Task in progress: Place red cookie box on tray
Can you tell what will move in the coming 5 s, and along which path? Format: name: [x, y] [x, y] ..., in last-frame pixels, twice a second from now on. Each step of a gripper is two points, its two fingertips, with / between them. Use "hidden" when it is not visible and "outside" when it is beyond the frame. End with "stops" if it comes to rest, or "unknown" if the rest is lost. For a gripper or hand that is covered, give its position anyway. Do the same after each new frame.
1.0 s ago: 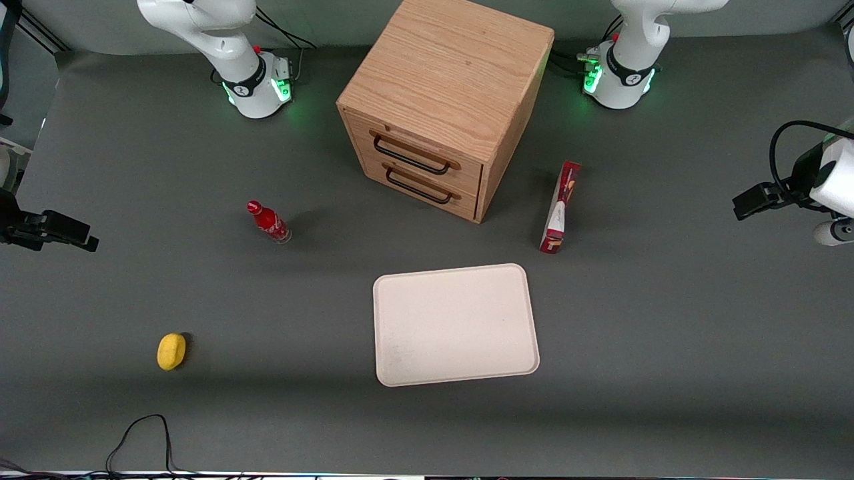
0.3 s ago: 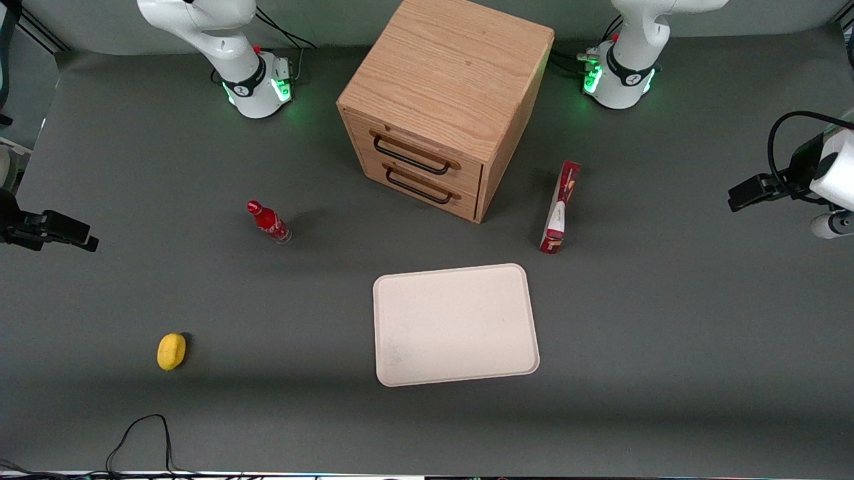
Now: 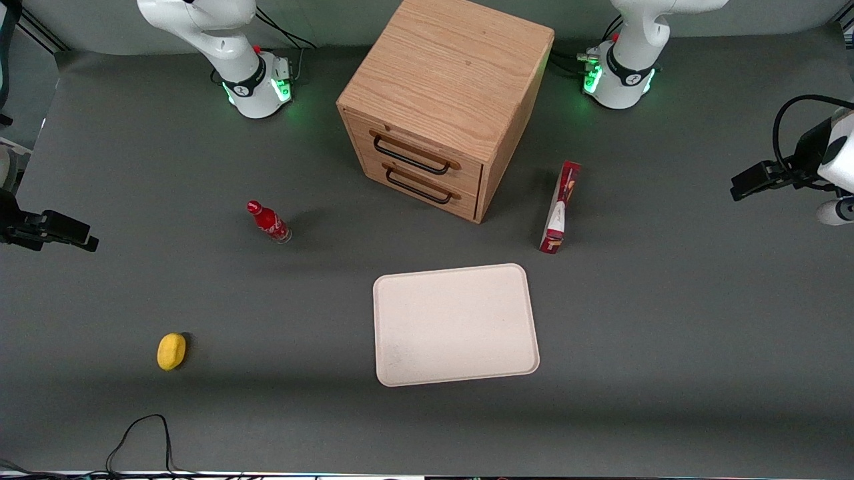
red cookie box: [560, 208] [560, 208] [560, 208] [560, 208] [560, 208] [560, 208] [560, 208] [559, 207] [558, 204] [618, 189] [725, 162]
gripper: [735, 196]/[790, 184] [718, 183]/[772, 174] [599, 148]/[652, 150] [587, 144]/[636, 148] [554, 172]/[594, 178] [540, 199]/[575, 206] [536, 203]/[569, 211] [546, 207]/[558, 210] [552, 210]/[553, 210] [598, 194]/[600, 195] [719, 166]/[722, 166]

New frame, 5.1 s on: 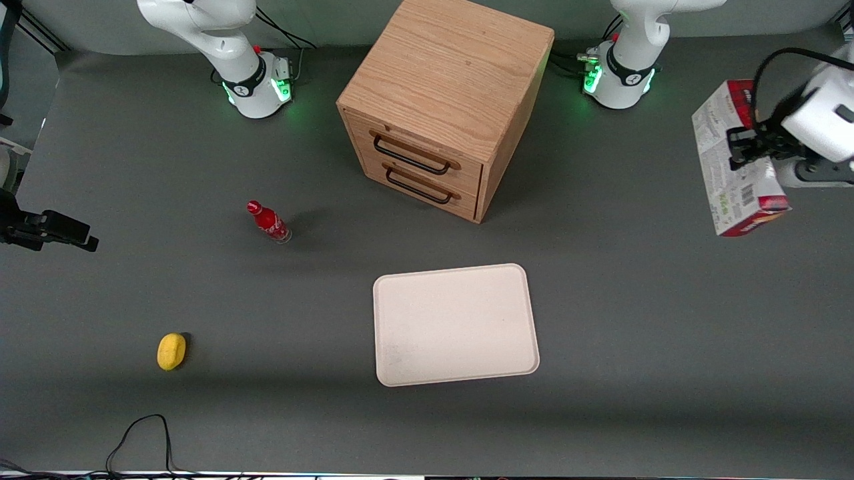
red cookie box: [739, 159] [719, 207] [583, 269] [540, 306] [521, 316] stops
gripper: [729, 166]/[732, 166] [715, 214]/[718, 214] [580, 276]/[583, 275] [541, 317]/[543, 316] [519, 320]/[521, 319] [514, 316]/[516, 315] [502, 318]/[529, 313] [501, 321]/[539, 314] [556, 286]/[602, 280] [639, 216]/[690, 207] [747, 192]/[804, 185]

